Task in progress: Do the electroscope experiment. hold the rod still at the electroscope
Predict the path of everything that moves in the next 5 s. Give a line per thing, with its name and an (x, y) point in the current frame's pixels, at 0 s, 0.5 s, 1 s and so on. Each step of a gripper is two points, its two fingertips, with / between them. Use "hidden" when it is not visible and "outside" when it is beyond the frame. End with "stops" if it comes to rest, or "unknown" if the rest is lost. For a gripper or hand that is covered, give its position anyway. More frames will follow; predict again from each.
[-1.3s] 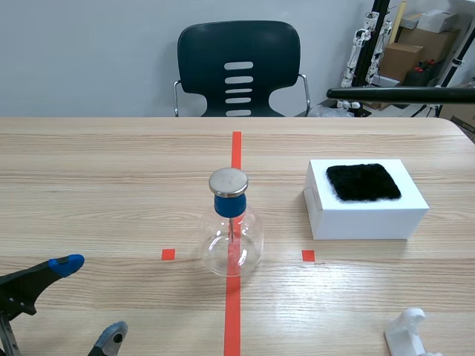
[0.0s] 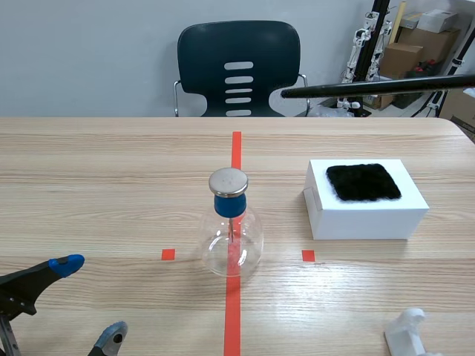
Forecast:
black rod with red end: (415, 85) (351, 114) (339, 137) (342, 142) stops
right gripper: outside (431, 86)/(432, 103) (413, 105)/(414, 122) (414, 109)/(415, 126) stops

